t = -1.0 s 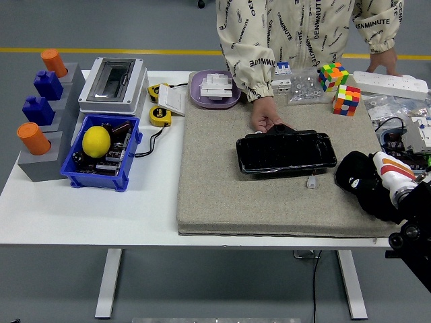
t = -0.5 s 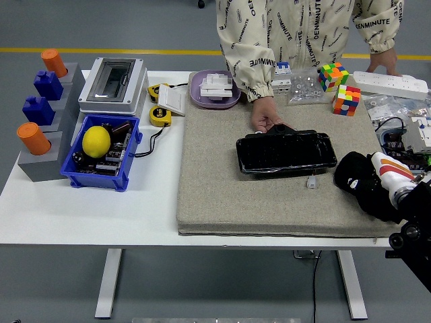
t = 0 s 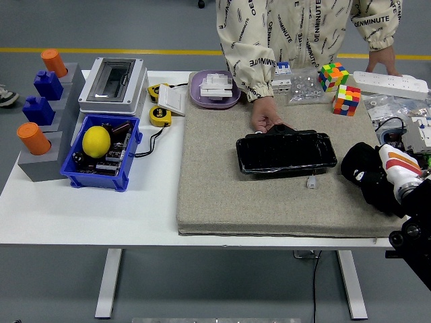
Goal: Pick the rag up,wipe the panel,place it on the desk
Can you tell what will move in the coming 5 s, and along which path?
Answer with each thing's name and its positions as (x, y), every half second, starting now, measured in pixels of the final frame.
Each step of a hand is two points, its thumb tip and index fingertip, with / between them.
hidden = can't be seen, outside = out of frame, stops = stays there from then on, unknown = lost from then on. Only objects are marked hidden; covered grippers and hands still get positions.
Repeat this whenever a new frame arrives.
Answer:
black rag: (362, 164) (367, 159) (370, 159) (374, 155) (370, 159) (364, 165) (364, 165) (365, 164) (369, 163) (372, 163) (373, 163)
robot hand: (357, 174)/(370, 153) (362, 169)/(375, 147) (364, 168)/(378, 147) (368, 165)/(382, 144) (364, 169)/(378, 148) (359, 175)/(372, 153) (359, 175)/(372, 153) (360, 174)/(373, 153) (364, 172)/(377, 151) stops
human hand on the right: (367, 73)/(393, 77) (390, 68)/(425, 65) (373, 47)/(413, 67) (377, 61)/(397, 69) (375, 61)/(395, 68) (368, 62)/(391, 69) (362, 67)/(385, 74) (361, 69)/(381, 75) (359, 71)/(379, 76) stops

